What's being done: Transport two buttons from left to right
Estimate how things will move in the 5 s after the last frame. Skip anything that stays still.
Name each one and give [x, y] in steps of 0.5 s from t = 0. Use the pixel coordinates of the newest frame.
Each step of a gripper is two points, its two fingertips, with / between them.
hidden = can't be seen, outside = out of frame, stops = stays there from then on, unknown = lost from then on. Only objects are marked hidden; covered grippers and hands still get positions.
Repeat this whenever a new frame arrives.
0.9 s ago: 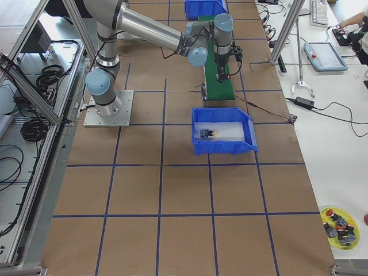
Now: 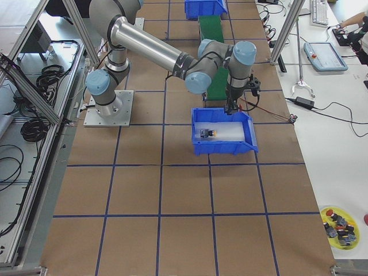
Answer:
red-capped push button: [231, 109] [231, 117] [232, 125] [232, 132] stops
robot's right gripper: [229, 109]/[230, 115] [234, 125]/[235, 131] [229, 130]/[230, 136] [230, 127]/[231, 136] [233, 117]/[235, 132] [235, 102]/[238, 117] [234, 58]/[240, 71] [220, 35]/[222, 46] [205, 33]/[206, 44] [203, 35]/[204, 47] [203, 35]/[203, 46]

